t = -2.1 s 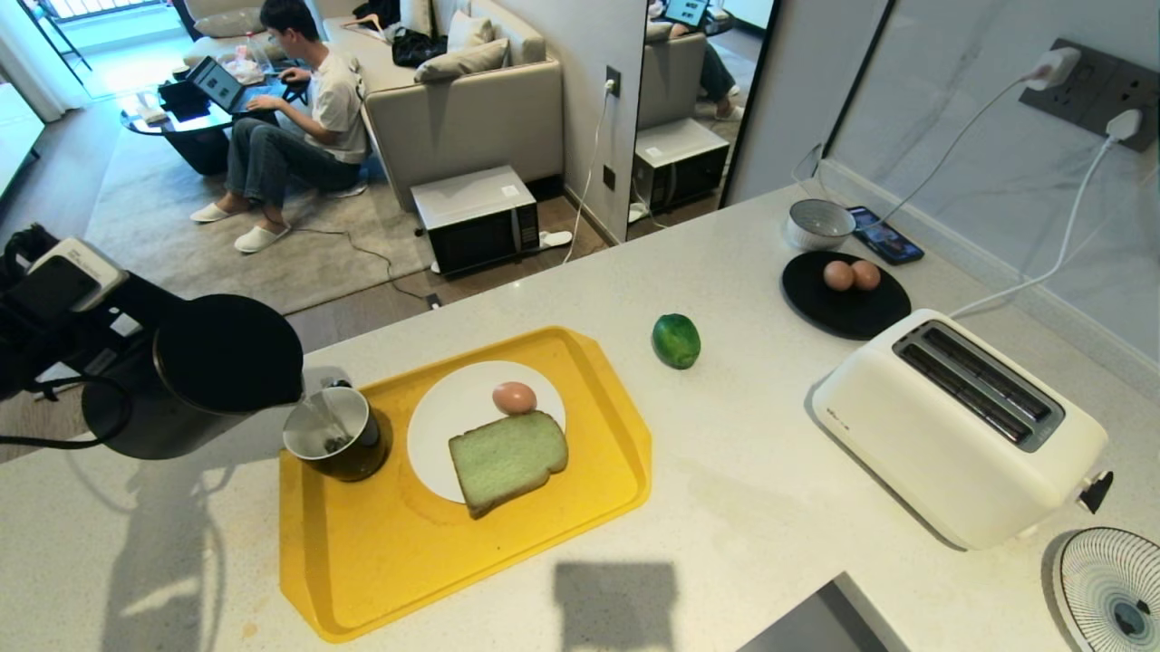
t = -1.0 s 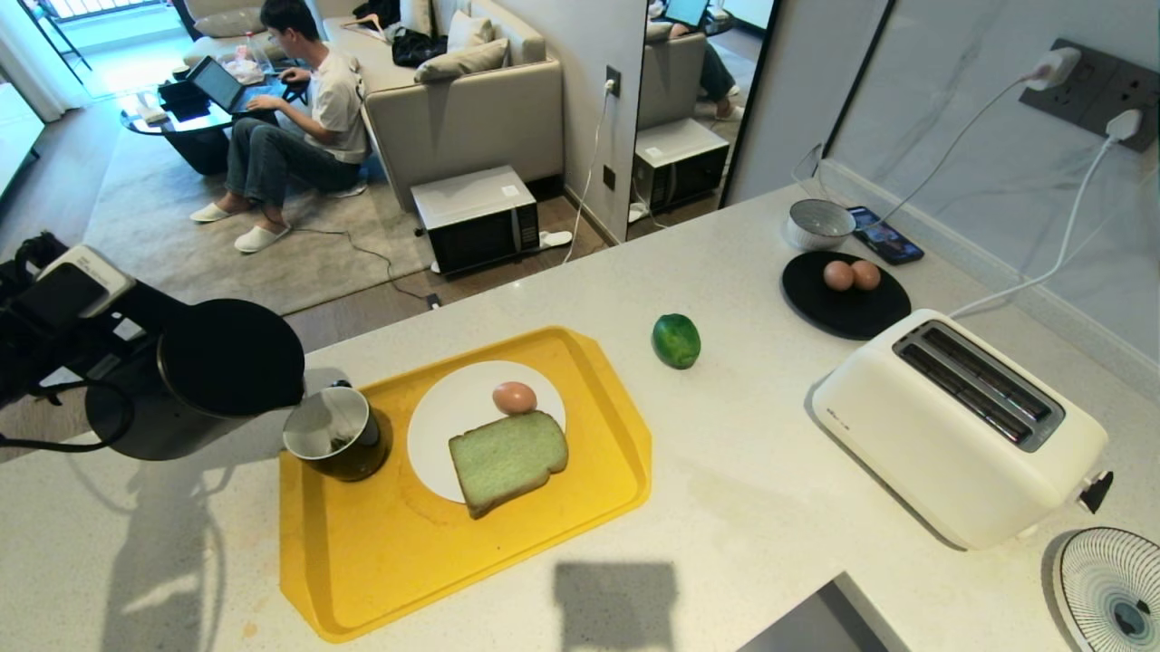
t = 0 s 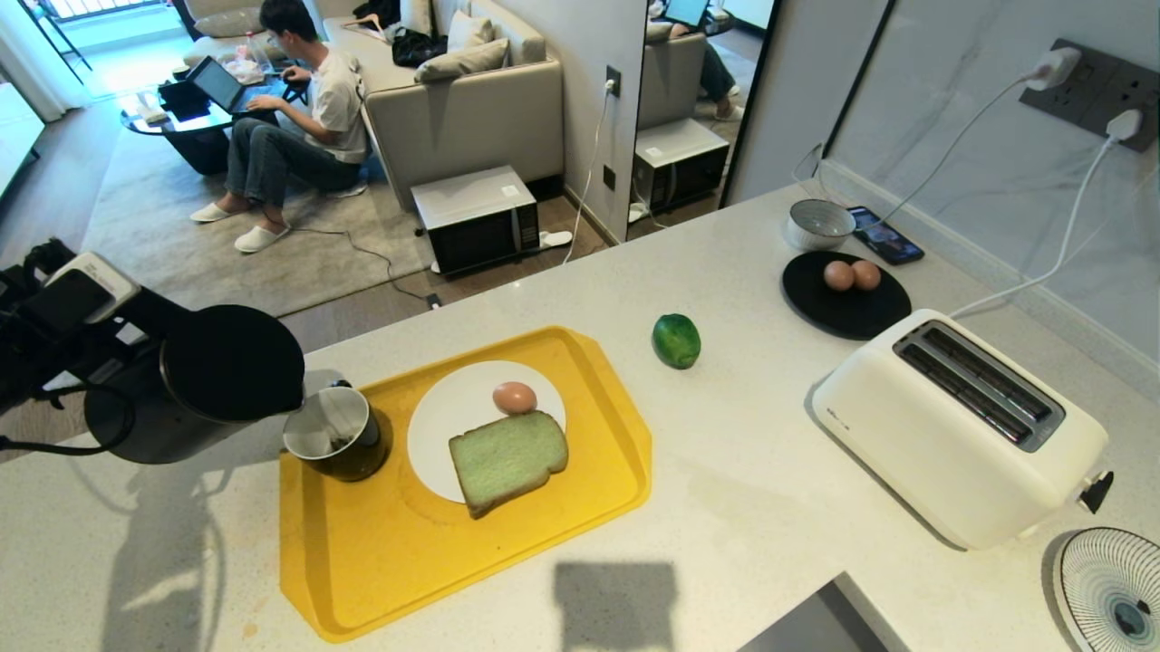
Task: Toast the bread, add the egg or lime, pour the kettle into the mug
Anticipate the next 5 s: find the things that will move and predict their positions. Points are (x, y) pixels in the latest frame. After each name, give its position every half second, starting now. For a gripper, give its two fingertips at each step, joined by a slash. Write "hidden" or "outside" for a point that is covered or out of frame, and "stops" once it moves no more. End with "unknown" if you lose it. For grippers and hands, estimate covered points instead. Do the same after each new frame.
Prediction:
black electric kettle: (192, 382) (192, 383) (192, 384) (190, 381) (161, 397) (168, 400) (162, 396) (121, 386) (85, 362) (72, 368) (83, 398)
robot's left gripper: (126, 281)/(150, 300) (126, 281)/(150, 300) (126, 280)/(149, 300) (117, 278)/(142, 297) (77, 292)/(105, 310) (78, 304)/(107, 321) (50, 313)/(83, 325) outside/(23, 337) outside outside outside

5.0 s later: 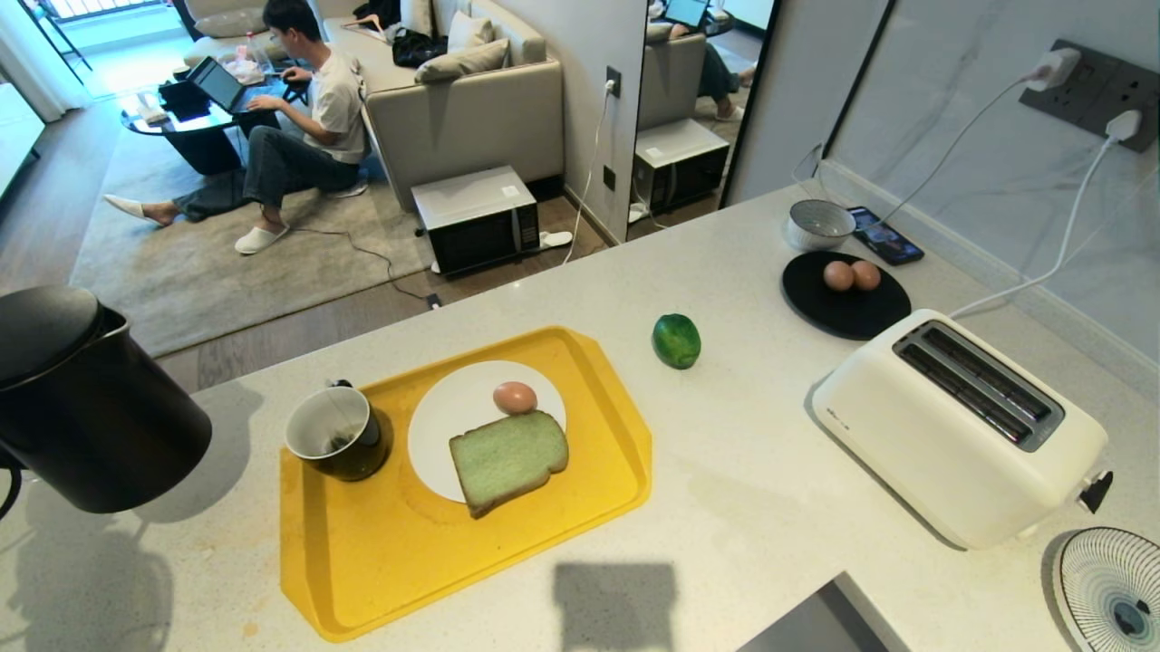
black electric kettle: (83, 398) (96, 413) (107, 425) (119, 435) (134, 431) (144, 426) (154, 422) stops
robot's left gripper: outside outside outside/(9, 422) (9, 443)/(35, 435) (14, 445)/(69, 428) outside/(84, 434) outside/(86, 449) outside/(66, 445) outside outside (13, 326)/(14, 325)

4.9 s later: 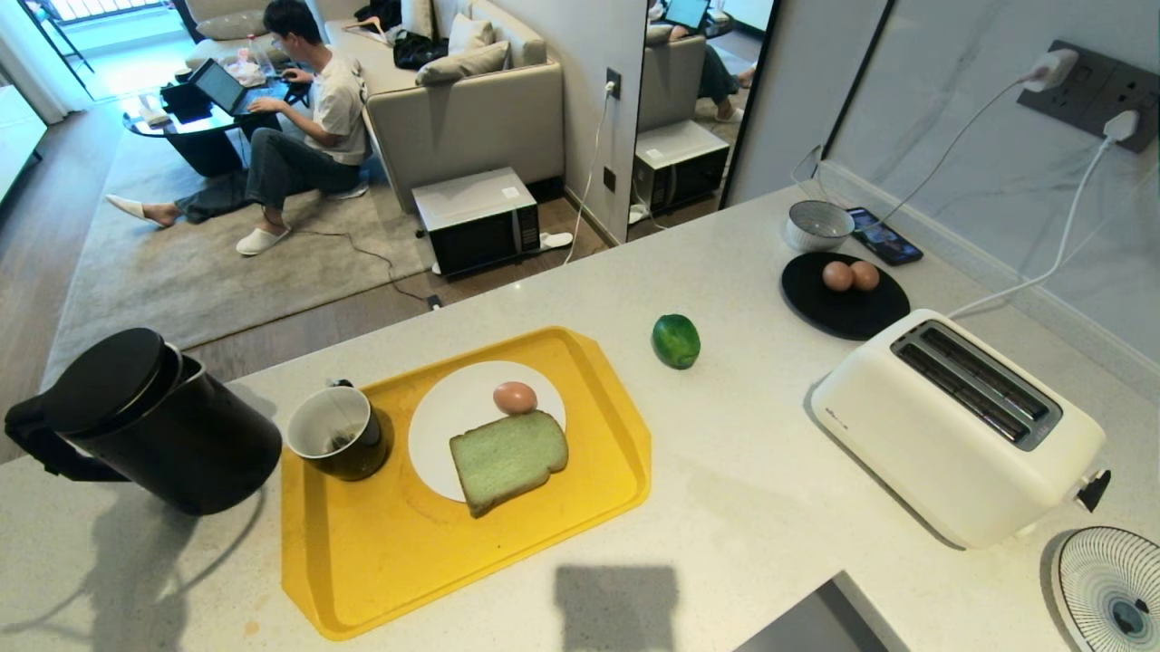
robot's left gripper: outside (41, 326)/(41, 324) (76, 340)/(77, 337) (87, 358)/(87, 356) (99, 365)/(99, 363) (114, 382)/(114, 380) (128, 394)/(128, 392) (132, 400)/(132, 398) (111, 362)/(110, 360) (56, 296)/(56, 294) outside

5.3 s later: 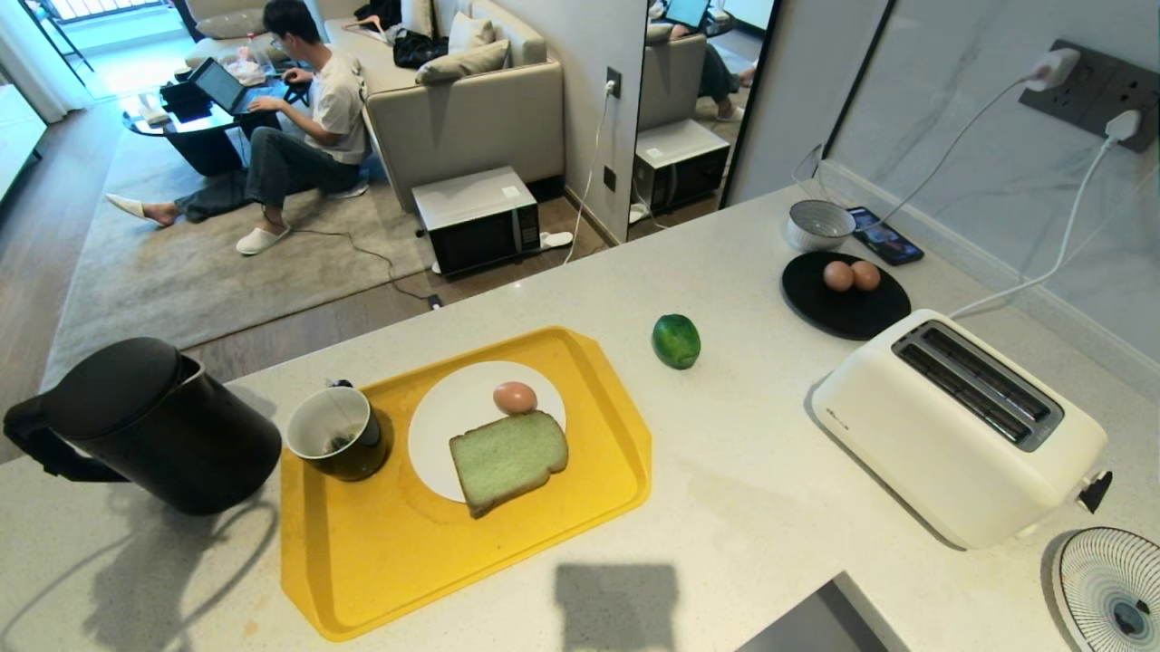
black electric kettle: (156, 426) (156, 426) (156, 426) (156, 426) (156, 426) (156, 426) (156, 426) (156, 426) (179, 415) (223, 395) (277, 374)

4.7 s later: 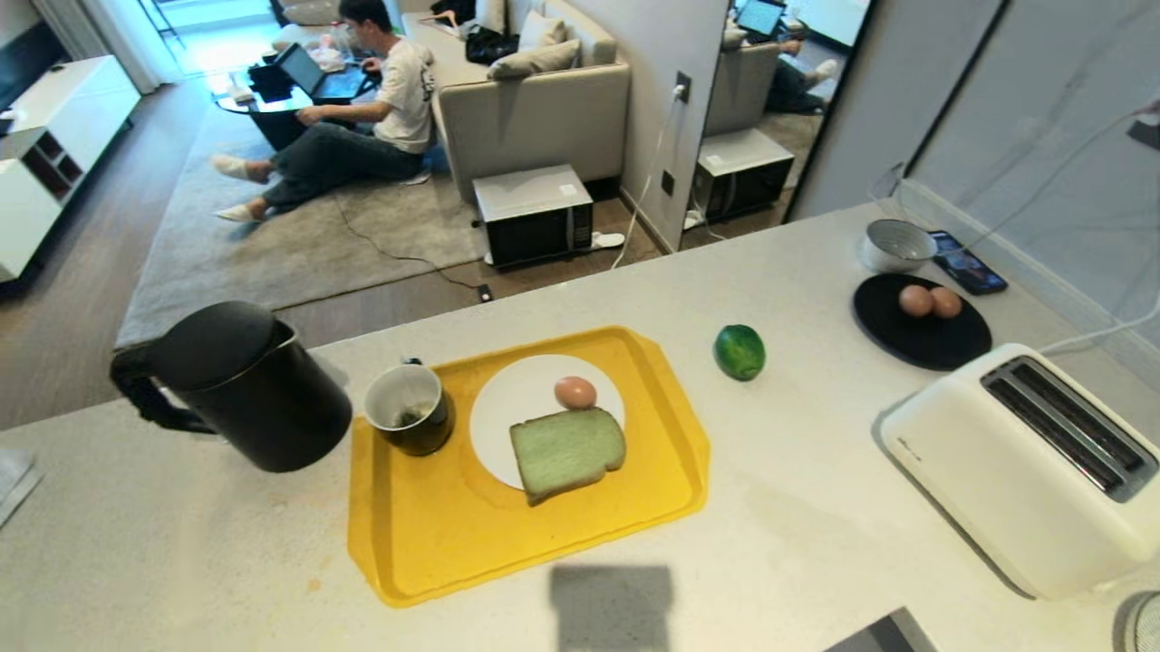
black electric kettle: (243, 386) (307, 363) (372, 340) (384, 336) (393, 334) (449, 322) (481, 316) stops

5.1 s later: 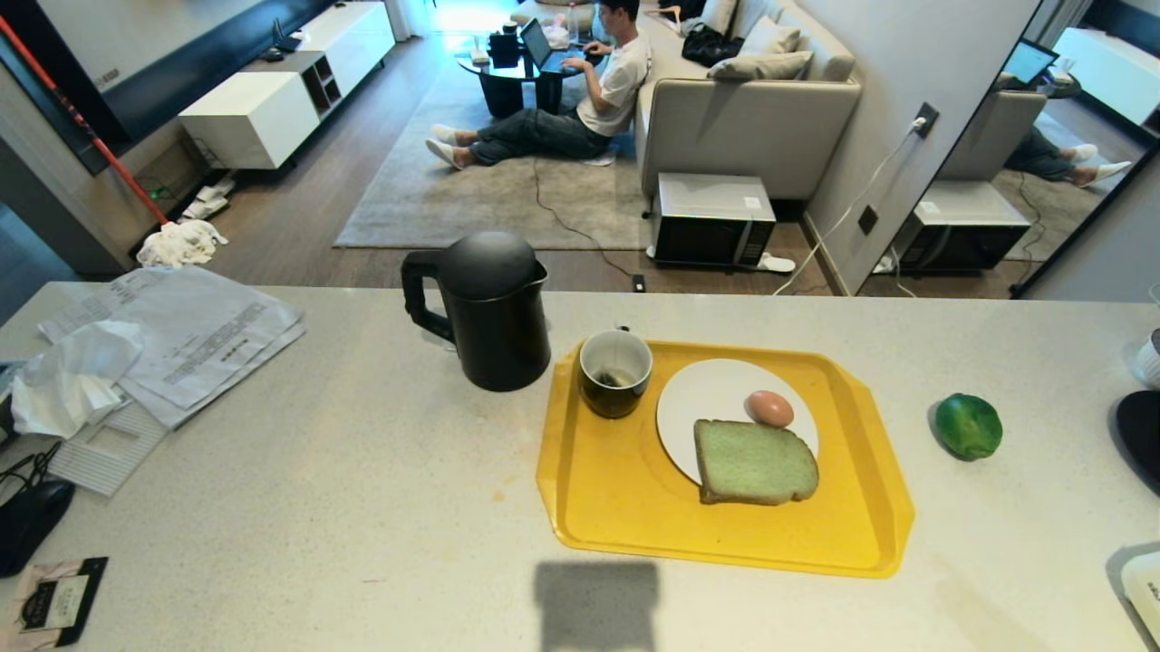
black electric kettle: (488, 310) (399, 328) stops

